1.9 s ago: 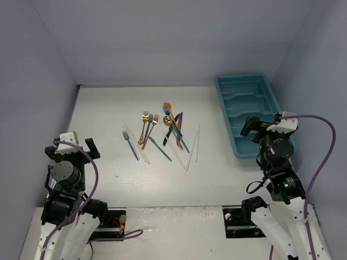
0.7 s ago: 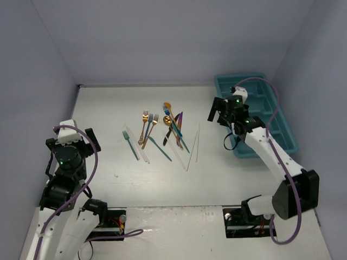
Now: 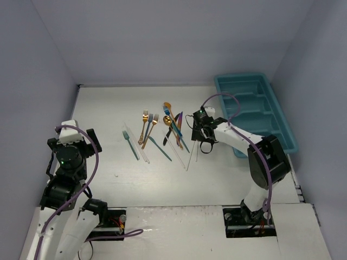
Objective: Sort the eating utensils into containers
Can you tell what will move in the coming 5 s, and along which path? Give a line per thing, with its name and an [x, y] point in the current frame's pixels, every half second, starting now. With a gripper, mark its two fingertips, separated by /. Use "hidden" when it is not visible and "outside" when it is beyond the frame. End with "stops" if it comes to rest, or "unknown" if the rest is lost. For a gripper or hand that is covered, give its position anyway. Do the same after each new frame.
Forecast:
white chopstick: [198, 142] [198, 142] [198, 141] [214, 123] [231, 104] [245, 88] [242, 91] [240, 94] stops
robot's right gripper: [195, 139]/[204, 140] [196, 145]/[202, 145] [198, 143]/[200, 143] [200, 116]/[202, 117] [242, 91]/[244, 93] [242, 90]/[243, 91] [242, 87]/[242, 89] [239, 81]/[242, 90] [221, 80]/[233, 88] [195, 133]/[209, 135] [190, 150]/[201, 150]

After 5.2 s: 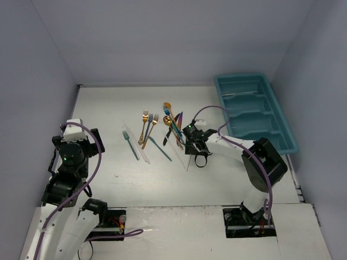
white chopstick: [192, 151] [193, 151] [196, 150] [218, 124] [243, 92] [248, 88] [241, 93] stops
robot's right gripper: [190, 153]/[199, 153] [190, 154]/[197, 155] [195, 153]/[197, 153] [210, 116]/[212, 117] [244, 93]/[245, 94] [245, 89]/[246, 90] [243, 83]/[246, 90] [236, 78]/[245, 84] [199, 127]/[209, 126] [181, 152]/[187, 149] [174, 153]/[179, 150]

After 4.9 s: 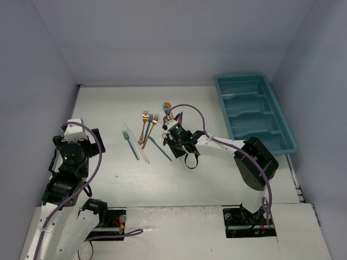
white chopstick: [173, 150] [173, 149] [175, 136] [222, 101] [253, 82] [245, 84] [241, 90] [240, 94] stops
robot's right gripper: [175, 153]/[180, 150] [172, 152]/[176, 150] [170, 144]/[171, 143] [235, 84]/[237, 85] [251, 82]/[252, 84] [247, 80]/[248, 84] [243, 78]/[246, 84] [197, 87]/[206, 88] [159, 144]/[165, 140] [150, 161]/[156, 156] [148, 164]/[154, 159]

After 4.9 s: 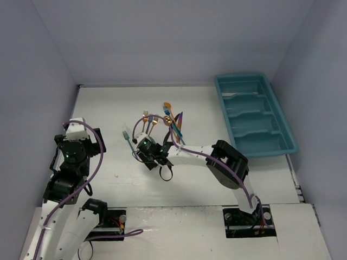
white chopstick: [138, 145] [138, 145] [138, 145] [139, 145] [142, 142] [176, 98] [227, 83] [242, 83] [241, 89] [240, 93] [240, 93]
robot's right gripper: [149, 164]/[155, 159] [148, 162]/[154, 158] [150, 159]/[155, 156] [143, 156]/[147, 153] [145, 150]/[146, 149] [167, 111]/[169, 110] [230, 90]/[232, 91] [236, 88]/[236, 89] [232, 82]/[235, 88] [201, 82]/[209, 83] [157, 137]/[165, 133]

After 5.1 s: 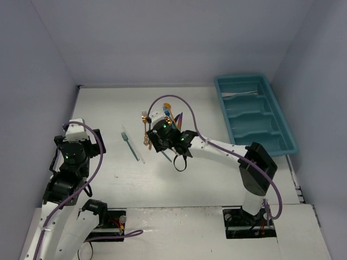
white chopstick: [134, 144] [134, 144] [134, 144] [134, 144] [135, 143] [138, 136] [177, 92] [240, 68] [250, 83] [242, 91] [240, 93]
robot's left gripper: [74, 141]/[98, 136] [74, 141]/[98, 136] [73, 141]/[97, 137] [70, 136]/[95, 132] [64, 112]/[91, 108] [66, 116]/[92, 112] [66, 116]/[92, 112] [71, 114]/[97, 111] [76, 114]/[101, 111] [81, 115]/[104, 112] [117, 134]/[135, 128]
robot's right gripper: [155, 143]/[162, 138] [147, 166]/[153, 160] [143, 165]/[150, 160] [142, 159]/[147, 155] [141, 153]/[146, 150] [140, 145]/[142, 144] [160, 113]/[161, 113] [242, 74]/[244, 75] [242, 85]/[244, 88] [241, 77]/[246, 84] [240, 90]/[248, 96]

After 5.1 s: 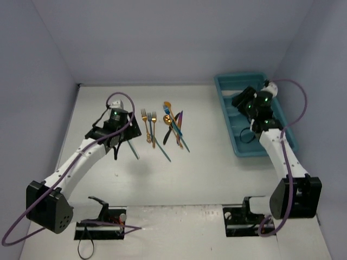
white chopstick: [131, 142] [131, 142] [131, 142] [131, 142] [133, 140] [136, 139] [147, 124] [166, 110] [175, 111] [181, 109] [203, 101]
robot's left gripper: [124, 137]/[138, 132] [130, 143]/[140, 139] [128, 143]/[136, 139] [129, 141]/[137, 138] [130, 142]/[138, 139] [136, 140]/[137, 139] [147, 119]/[149, 119] [167, 112]/[168, 111] [176, 114]/[176, 114] [174, 114]/[180, 114] [141, 116]/[157, 117]
robot's right gripper: [233, 100]/[241, 106] [226, 128]/[235, 132] [226, 127]/[235, 131] [226, 127]/[235, 132] [225, 127]/[234, 132] [225, 127]/[234, 132] [202, 125]/[213, 126] [170, 128]/[181, 126] [167, 126]/[173, 125] [171, 124]/[173, 124] [204, 107]/[206, 108]

